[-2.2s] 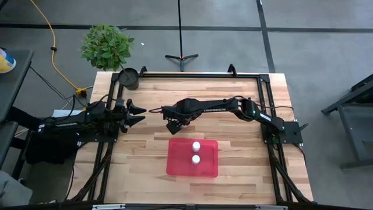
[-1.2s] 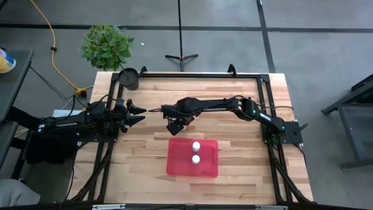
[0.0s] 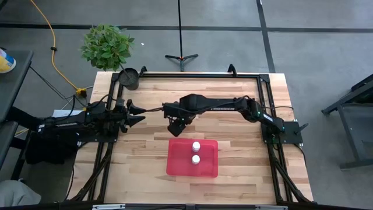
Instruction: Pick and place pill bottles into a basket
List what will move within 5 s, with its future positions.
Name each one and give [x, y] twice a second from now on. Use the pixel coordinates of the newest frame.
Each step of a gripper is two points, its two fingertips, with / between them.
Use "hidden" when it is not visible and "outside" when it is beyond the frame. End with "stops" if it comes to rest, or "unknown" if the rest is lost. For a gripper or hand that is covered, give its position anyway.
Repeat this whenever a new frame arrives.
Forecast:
robot's right gripper: [180, 125]/[184, 121] [185, 135]/[189, 130] [192, 140]/[196, 135] [193, 135]/[197, 130] [202, 132]/[205, 127] [211, 144]/[214, 139] [209, 149]/[212, 144] [207, 154]/[210, 149] [205, 150]/[209, 145] stops

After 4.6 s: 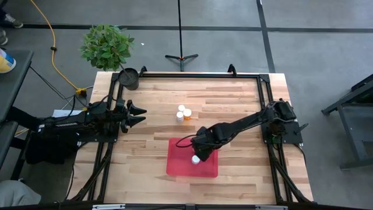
robot's right gripper: [206, 148]/[210, 144] [205, 149]/[208, 145] [204, 150]/[208, 146] [204, 152]/[208, 147] [204, 154]/[210, 146] [195, 139]/[202, 130] [191, 118]/[199, 109] [187, 120]/[193, 112] [187, 121]/[193, 109] [184, 116]/[188, 103] [185, 116]/[188, 103]

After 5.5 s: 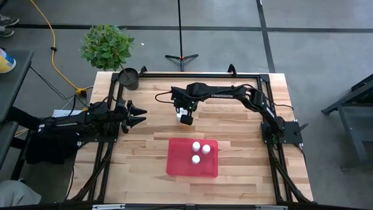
robot's right gripper: [184, 120]/[188, 107] [184, 123]/[187, 111] [184, 121]/[187, 110] [184, 119]/[187, 110] [184, 119]/[186, 111] [184, 117]/[186, 112] [187, 118]/[189, 112] [188, 116]/[190, 110] [185, 117]/[187, 110] [189, 141]/[190, 134] [194, 154]/[195, 147]

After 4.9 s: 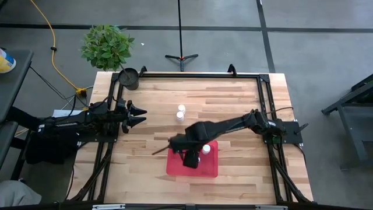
robot's left gripper: [147, 112]/[146, 119] [147, 114]/[146, 120] [147, 114]/[146, 121] [147, 115]/[146, 122] [147, 116]/[146, 123] [147, 116]/[146, 123] [147, 116]/[146, 123] [147, 114]/[146, 121] [147, 112]/[147, 119] [145, 103]/[146, 110] [148, 98]/[150, 105]
robot's right gripper: [191, 153]/[193, 145] [197, 158]/[199, 150] [206, 162]/[208, 154] [204, 165]/[206, 158] [203, 166]/[208, 156] [202, 162]/[207, 151] [191, 147]/[196, 135] [202, 114]/[209, 105] [225, 92]/[227, 91] [234, 103]/[234, 103] [241, 108]/[241, 108]

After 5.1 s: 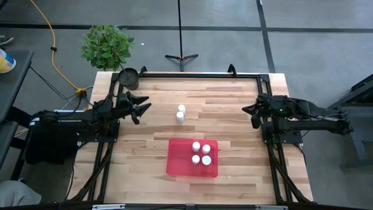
robot's left gripper: [149, 97]/[152, 104] [156, 88]/[159, 97] [156, 90]/[155, 101] [171, 89]/[169, 99] [177, 87]/[183, 93] [178, 98]/[186, 100] [180, 101]/[187, 104] [179, 101]/[186, 104] [177, 99]/[187, 106] [176, 104]/[186, 110] [178, 104]/[189, 110]

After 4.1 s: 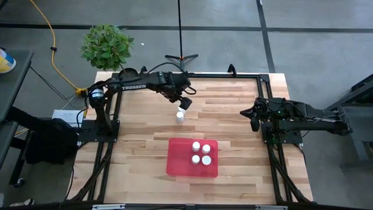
white pill bottle: [182, 110] [182, 110] [182, 110] [182, 110] [182, 109] hidden hidden [194, 81] stops
robot's left gripper: [176, 100]/[187, 106] [177, 103]/[187, 109] [178, 105]/[188, 111] [178, 107]/[189, 113] [180, 109]/[187, 113] [185, 110]/[187, 111] [186, 109]/[191, 112] [184, 97]/[192, 105] [182, 89]/[190, 96] [185, 76]/[193, 83] [186, 79]/[193, 86]

